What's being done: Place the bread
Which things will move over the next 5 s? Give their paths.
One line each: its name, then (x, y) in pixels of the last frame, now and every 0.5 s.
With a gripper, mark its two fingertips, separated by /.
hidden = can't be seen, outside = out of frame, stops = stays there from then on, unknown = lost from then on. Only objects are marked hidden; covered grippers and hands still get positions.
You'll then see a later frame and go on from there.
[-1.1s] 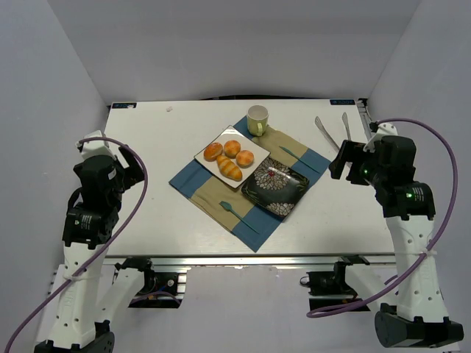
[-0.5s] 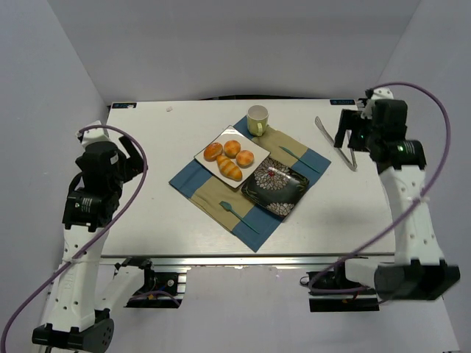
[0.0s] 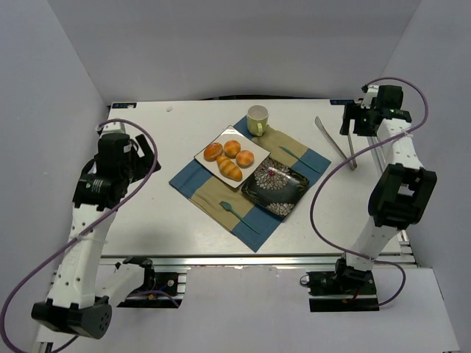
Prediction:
metal tongs: (339, 141) (339, 141) (339, 141) (340, 141) (338, 134) (330, 115) (275, 143) (269, 156) (267, 166) (265, 166) (271, 162)
round bread roll: (245, 158) (245, 158) (245, 158) (245, 158) (245, 158) (245, 158) (245, 158) (245, 158) (245, 158) (245, 155) (252, 147)
robot's left gripper: (127, 171)/(154, 159) (135, 158)/(162, 149) (136, 158)/(162, 149) (134, 161)/(160, 151) (133, 162)/(160, 153) (135, 152)/(162, 142) (132, 150)/(159, 140) (131, 151)/(158, 141) (129, 153)/(156, 143) stops
robot's right gripper: (339, 131)/(362, 132) (338, 140)/(357, 139) (335, 146)/(354, 146) (333, 147)/(352, 146) (337, 144)/(346, 143) (328, 111)/(340, 109) (269, 151)/(280, 146) (265, 166)/(277, 161) (265, 174)/(277, 167) (267, 179)/(275, 174) (263, 150)/(271, 146)

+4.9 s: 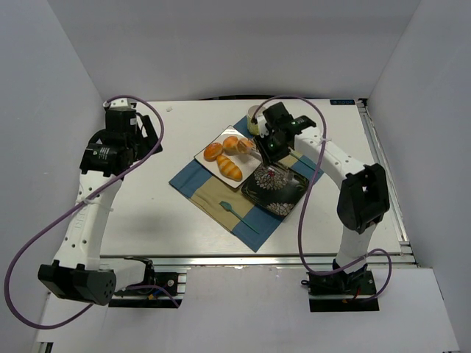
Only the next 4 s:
metal tongs: (265, 158) (287, 172) (292, 197) (291, 191) (302, 174) (332, 149) (341, 130) (340, 133) (339, 135)
round bread roll: (246, 146) (266, 149) (275, 182) stops
robot's left gripper: (127, 154)/(155, 144) (127, 154)/(155, 144) (132, 157)/(160, 147) (132, 157)/(159, 147) (132, 157)/(159, 147) (132, 157)/(160, 147) (134, 162)/(161, 153) stops
robot's right gripper: (265, 165)/(272, 161) (284, 172)/(292, 169) (293, 206)/(302, 203) (288, 203)/(303, 198) (292, 179)/(307, 176) (339, 149)/(355, 152) (339, 125)/(354, 126) (330, 137)/(350, 139) (341, 113)/(364, 120)

